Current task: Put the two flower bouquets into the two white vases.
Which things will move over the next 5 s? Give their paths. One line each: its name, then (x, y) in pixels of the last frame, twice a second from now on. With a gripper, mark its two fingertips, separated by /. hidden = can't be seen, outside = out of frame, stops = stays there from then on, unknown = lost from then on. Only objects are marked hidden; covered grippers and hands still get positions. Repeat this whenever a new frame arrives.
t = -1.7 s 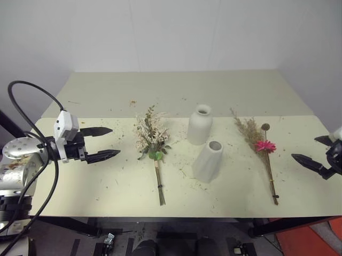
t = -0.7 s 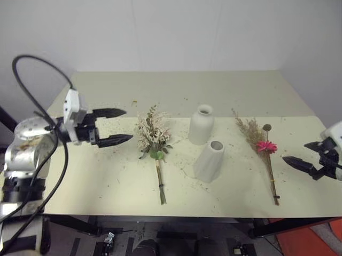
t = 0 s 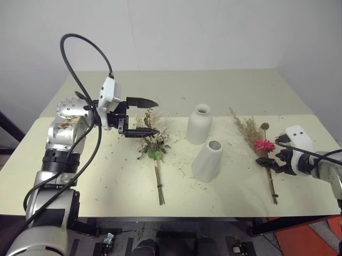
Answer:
dried bouquet with magenta flower: (259, 148) (260, 113) (259, 73) (241, 35) (216, 34) (210, 41) (204, 48) (208, 55) (219, 62) (226, 68) (222, 69)
cream bouquet with pink roses: (153, 148) (152, 148) (150, 148) (148, 148) stops
left gripper: (159, 105)/(160, 132) (154, 108)/(156, 134) (148, 109)/(151, 135) (140, 107)/(144, 133) (130, 109)/(135, 135) (127, 111)/(133, 136) (124, 113)/(131, 137) (123, 114)/(130, 138) (123, 114)/(130, 138) stops
right gripper: (269, 153)/(255, 161) (269, 126)/(262, 131) (264, 93)/(261, 94) (235, 54)/(231, 55) (209, 51)/(206, 52) (204, 59)/(201, 60) (198, 66)/(195, 67) (196, 73)/(191, 76) (197, 81)/(188, 86) (200, 90)/(188, 100) (203, 95)/(190, 114)

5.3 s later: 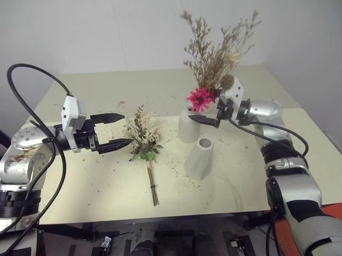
dried bouquet with magenta flower: (215, 69) (218, 69) (219, 70) (228, 72) (233, 72) (237, 73) (236, 73) (240, 72) (235, 72) (232, 73) (235, 73)
cream bouquet with pink roses: (146, 148) (147, 148) (149, 148) (153, 147) (156, 147) (159, 147) (169, 145) (115, 52) (153, 37) (196, 31) (220, 50)
left gripper: (125, 117)/(134, 140) (121, 125)/(133, 144) (115, 135)/(133, 148) (144, 154)/(154, 162) (163, 156)/(170, 164) (168, 158)/(172, 163) (170, 162)/(172, 164) (134, 87)/(135, 90) (171, 67)/(173, 69) (209, 60)/(212, 62) (230, 83)/(232, 85)
right gripper: (202, 93)/(188, 116) (230, 96)/(217, 120) (257, 98)/(244, 121) (255, 89)/(244, 117) (261, 89)/(247, 116) (267, 91)/(251, 116) (268, 90)/(251, 115) (290, 116)/(278, 142) (303, 135)/(287, 163) (311, 150)/(292, 179) (317, 145)/(294, 171)

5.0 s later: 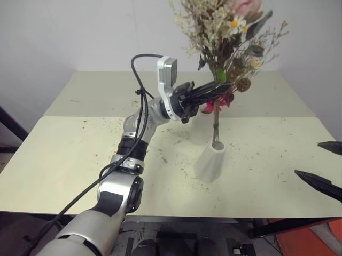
dried bouquet with magenta flower: (235, 73) (240, 75) (239, 75) (241, 76) (244, 77) (246, 79) (249, 80) (249, 80) (246, 78) (241, 75) (233, 73)
cream bouquet with pink roses: (220, 50) (219, 50) (217, 55) (220, 55) (225, 60) (231, 67) (238, 75) (238, 75) (242, 88) (229, 95) (212, 116)
left gripper: (230, 83)/(232, 85) (230, 81)/(232, 82) (228, 89)/(231, 90) (230, 88)/(232, 89) (232, 94)/(234, 95) (234, 105)/(235, 107) (235, 116)/(237, 118) (236, 115)/(238, 117) (234, 131)/(235, 134) (228, 125)/(232, 138) (214, 131)/(217, 153)
right gripper: (317, 145)/(294, 171) (320, 142)/(296, 169) (321, 139)/(296, 165) (323, 137)/(297, 161) (324, 136)/(297, 159) (325, 135)/(298, 158) (326, 134)/(299, 158) (328, 133)/(299, 156) (327, 135)/(299, 157) (320, 140)/(294, 163) (314, 143)/(291, 168)

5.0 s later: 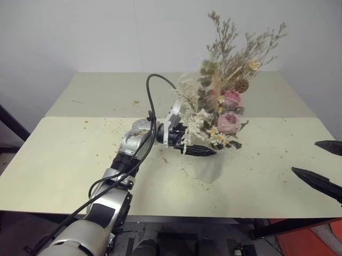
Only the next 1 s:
left gripper: (214, 131)/(217, 153) (174, 122)/(172, 143) (130, 125)/(131, 149)
right gripper: (314, 143)/(291, 168) (315, 147)/(293, 172) (330, 142)/(310, 167)

